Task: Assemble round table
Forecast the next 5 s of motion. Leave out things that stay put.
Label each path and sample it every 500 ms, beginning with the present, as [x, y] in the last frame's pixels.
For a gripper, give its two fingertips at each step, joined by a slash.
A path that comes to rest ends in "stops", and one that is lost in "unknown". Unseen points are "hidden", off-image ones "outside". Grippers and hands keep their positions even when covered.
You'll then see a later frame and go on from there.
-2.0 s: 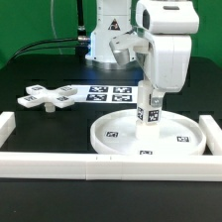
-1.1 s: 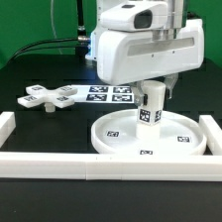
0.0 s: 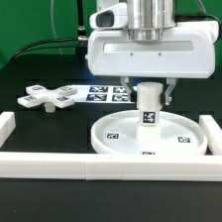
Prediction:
gripper: [137, 102]/[161, 103] [140, 101]/[157, 105] [143, 100]/[155, 105] [150, 101]/[146, 108] [154, 101]/[143, 109] [155, 98]/[151, 110] [146, 100]/[160, 108] [140, 100]/[172, 104] [135, 103]/[173, 101] [131, 104]/[168, 95] [132, 106]/[162, 94]

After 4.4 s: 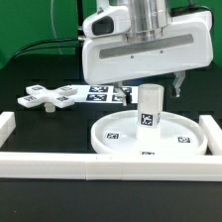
gripper: [131, 103]/[169, 96] [131, 105]/[164, 94] [141, 109]/[159, 95] [141, 111]/[150, 96] [152, 112]/[145, 96] [154, 112]/[141, 96] [157, 112]/[145, 96] [153, 109]/[146, 99] [151, 109]/[148, 99] [145, 107]/[157, 100] [141, 105]/[161, 101]

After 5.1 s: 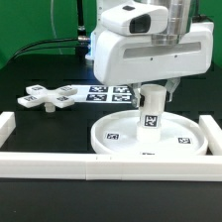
gripper: [141, 105]/[162, 102] [139, 103]/[163, 104] [141, 101]/[161, 106] [144, 100]/[159, 107] [149, 99]/[154, 108] [148, 95]/[161, 108] [151, 80]/[178, 88] [147, 80]/[177, 87] [137, 79]/[171, 80] [102, 80]/[136, 72] [88, 80]/[121, 71]

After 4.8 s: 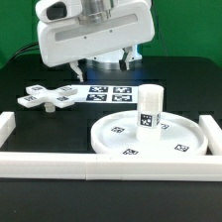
gripper: [88, 80]/[121, 71] [75, 82]/[107, 75] [67, 81]/[99, 75] [44, 81]/[77, 80] [43, 82]/[76, 80] [26, 86]/[58, 85] [25, 89]/[57, 88] [30, 93]/[62, 92] [31, 94]/[62, 93] [32, 93]/[63, 92] [33, 93]/[64, 93]

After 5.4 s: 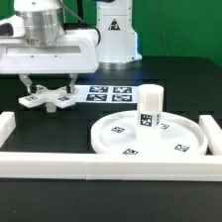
white cross-shaped table base: [50, 97] [50, 97] [50, 97] [50, 97] [51, 97] [67, 89] [92, 76] [117, 65] [138, 62] [151, 68] [149, 74]
gripper: [35, 93]/[66, 92] [34, 94]/[65, 93] [34, 95]/[65, 94] [35, 97]/[65, 97] [40, 97]/[61, 97] [66, 90]/[88, 90] [99, 65]/[124, 65] [100, 66]/[125, 66] [132, 61]/[160, 62] [136, 67]/[164, 67] [136, 72]/[164, 73]

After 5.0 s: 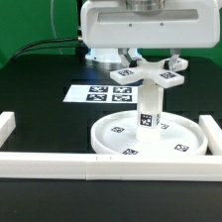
white cross-shaped table base: [149, 74] [150, 77] [150, 80] [150, 79] [151, 80] [152, 80] [152, 81] stops
gripper: [136, 72]/[164, 73] [138, 79]/[165, 80] [137, 79]/[165, 79] [137, 79]/[165, 79] [137, 79]/[165, 79] [142, 78]/[163, 82] [148, 78]/[155, 84] [152, 78]/[151, 85] [158, 78]/[144, 85] [163, 67]/[144, 75] [162, 66]/[147, 73]

